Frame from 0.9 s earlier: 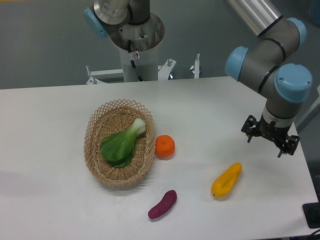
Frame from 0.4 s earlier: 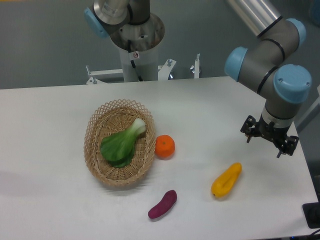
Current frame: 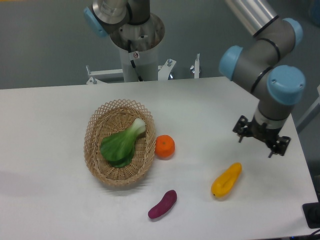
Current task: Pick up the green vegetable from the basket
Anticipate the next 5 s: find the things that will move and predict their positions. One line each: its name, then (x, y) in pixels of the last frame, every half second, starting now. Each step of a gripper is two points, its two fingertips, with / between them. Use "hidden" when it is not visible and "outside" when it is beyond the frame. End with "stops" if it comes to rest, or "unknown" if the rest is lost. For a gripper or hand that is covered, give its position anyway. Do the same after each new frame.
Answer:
green bok choy: (122, 143) (122, 143) (122, 143) (122, 143) (122, 143) (122, 143) (121, 145) (122, 148) (148, 153) (181, 155) (214, 150)
gripper: (271, 154)/(244, 140) (226, 157)/(200, 144) (176, 156)/(154, 140) (145, 143)/(124, 127) (141, 139)/(121, 123) (140, 138)/(120, 123) (132, 135)/(127, 131) (131, 139)/(128, 136) (153, 141)/(149, 138) (194, 146)/(190, 143) (223, 139)/(219, 137)

